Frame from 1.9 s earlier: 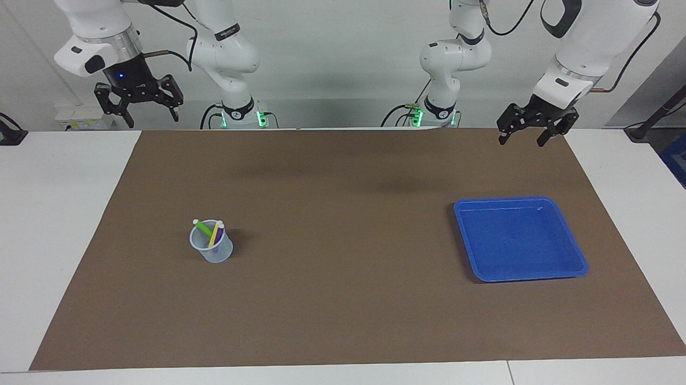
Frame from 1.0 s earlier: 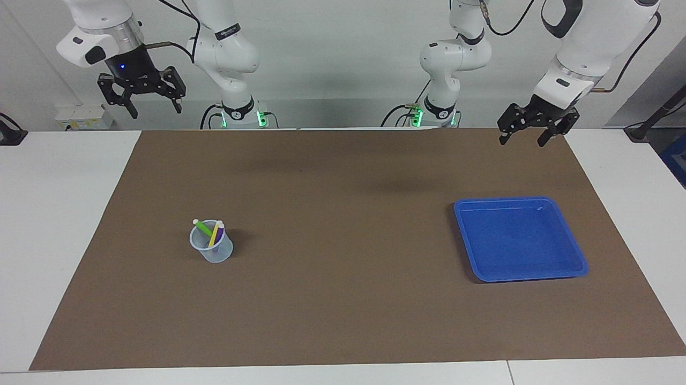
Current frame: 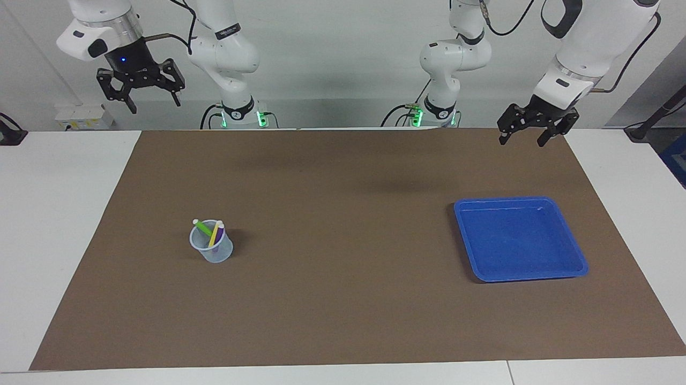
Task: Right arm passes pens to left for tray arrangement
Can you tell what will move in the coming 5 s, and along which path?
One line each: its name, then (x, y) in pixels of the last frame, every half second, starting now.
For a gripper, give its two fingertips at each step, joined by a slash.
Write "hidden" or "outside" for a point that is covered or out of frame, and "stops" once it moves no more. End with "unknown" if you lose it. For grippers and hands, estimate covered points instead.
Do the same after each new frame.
robot's right gripper: (136, 111)/(177, 104) (128, 123)/(169, 115) (134, 169)/(172, 162) (159, 223)/(194, 216) (172, 227)/(204, 212) (175, 223)/(201, 210) (180, 231)/(202, 220) (187, 231)/(207, 222) (190, 230)/(205, 223) stops

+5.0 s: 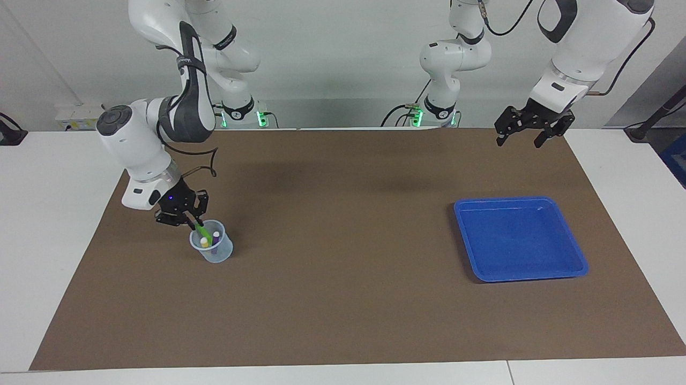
green pen: (208, 237) (207, 236) (205, 230) (203, 212) (226, 207) (300, 210) (364, 217) (364, 213) (362, 199) (370, 195) (378, 191)
robot's left gripper: (501, 143)/(536, 144) (501, 143)/(536, 144) (501, 143)/(536, 144) (502, 142)/(536, 145) (499, 140)/(532, 146) (494, 150)/(529, 163) (477, 155)/(509, 174) (470, 171)/(499, 190) (447, 190)/(475, 211) (437, 189)/(464, 208) (429, 183)/(449, 190)
robot's right gripper: (195, 228)/(201, 225) (194, 228)/(200, 226) (189, 217)/(195, 214) (185, 200)/(192, 196) (209, 192)/(216, 189) (289, 189)/(295, 187) (349, 199)/(356, 197) (352, 198)/(358, 197) (349, 182)/(355, 180) (358, 175)/(365, 173) (366, 174)/(373, 171)

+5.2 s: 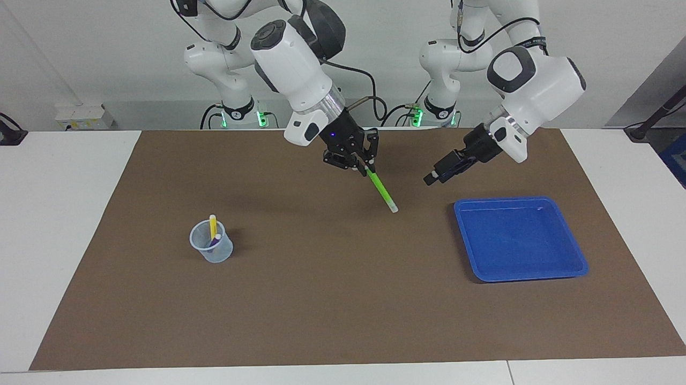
green pen: (382, 189) (383, 189) (389, 188) (398, 189) (398, 189) (397, 189) (397, 188) (406, 190) (433, 195) (472, 203) (508, 212)
robot's left gripper: (428, 183)/(441, 182) (425, 181)/(428, 171) (401, 189)/(400, 175) (398, 192)/(398, 180) (399, 194)/(399, 183) (399, 195)/(399, 188) (399, 194)/(399, 190) (401, 194)/(401, 191) (432, 198)/(434, 196) (472, 204)/(476, 203) (510, 216)/(515, 215)
robot's right gripper: (366, 174)/(373, 171) (366, 174)/(373, 171) (374, 172)/(381, 170) (383, 174)/(390, 171) (383, 174)/(389, 172) (383, 174)/(389, 172) (383, 175)/(389, 172) (371, 178)/(396, 168) (311, 178)/(346, 165) (223, 196)/(258, 184) (194, 207)/(229, 197)

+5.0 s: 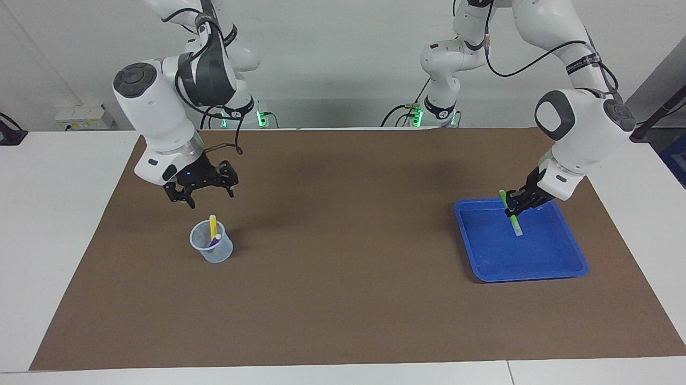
green pen: (511, 213) (539, 230) (546, 235) (543, 236) (543, 237) (546, 237) (547, 238) (549, 238) (553, 238) stops
robot's left gripper: (513, 218)/(518, 217) (537, 234)/(543, 234) (544, 237)/(549, 237) (542, 236)/(547, 236) (542, 239)/(547, 239) (545, 238)/(550, 238) (544, 238)/(551, 238) (536, 236)/(563, 235) (533, 232)/(561, 231) (528, 225)/(556, 224) (521, 220)/(549, 219)
robot's right gripper: (191, 209)/(226, 198) (202, 210)/(229, 200) (198, 216)/(222, 208) (203, 225)/(224, 217) (203, 225)/(222, 218) (203, 224)/(220, 218) (205, 224)/(218, 219) (207, 223)/(217, 219) (207, 223)/(217, 220) (209, 223)/(215, 221) (203, 216)/(209, 213)

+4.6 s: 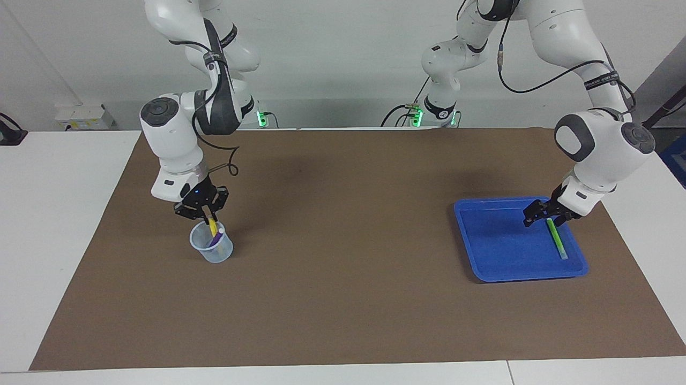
yellow pen: (214, 233) (209, 227) (207, 207) (233, 199) (271, 202) (318, 209) (369, 212) (374, 209) (377, 208) (377, 207) (375, 212)
robot's left gripper: (527, 225)/(556, 224) (519, 219)/(548, 217) (498, 208)/(527, 205) (482, 194)/(510, 190) (454, 191)/(475, 185) (425, 186)/(437, 175) (402, 203)/(407, 190) (395, 214)/(399, 202) (376, 214)/(382, 203) (372, 212)/(375, 207) (374, 212)/(375, 209)
robot's right gripper: (209, 223)/(215, 221) (199, 211)/(206, 209) (195, 192)/(202, 189) (219, 182)/(226, 179) (273, 182)/(279, 180) (331, 195)/(337, 194) (362, 192)/(367, 191) (365, 190)/(371, 189) stops

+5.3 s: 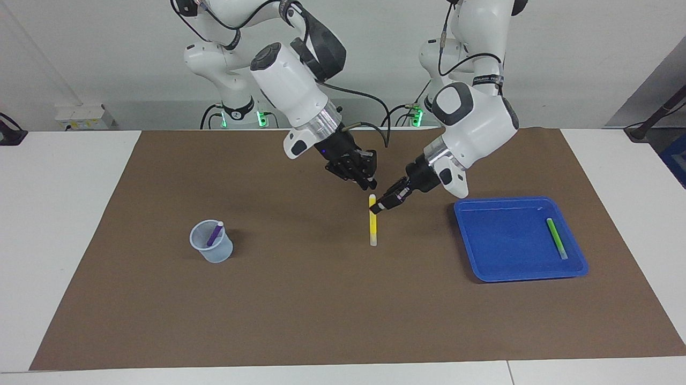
yellow pen: (373, 220) (375, 222) (390, 227) (441, 236) (492, 240) (516, 237) (522, 225) (521, 224) (521, 227) (521, 229) (518, 232)
robot's left gripper: (374, 212)/(375, 210) (376, 213)/(377, 211) (400, 219)/(402, 218) (457, 227)/(460, 227) (496, 232)/(500, 233) (521, 225)/(526, 226) (521, 216)/(526, 216) (520, 216)/(525, 216) (519, 219)/(524, 219) (519, 220)/(524, 220) (510, 218)/(534, 218)
robot's right gripper: (367, 188)/(375, 187) (358, 192)/(367, 191) (301, 192)/(320, 190) (237, 209)/(258, 204) (216, 226)/(237, 220) (211, 223)/(232, 217) (211, 221)/(230, 217) (211, 224)/(229, 220) (213, 227)/(229, 223) (210, 229)/(224, 225) (211, 229)/(222, 226)

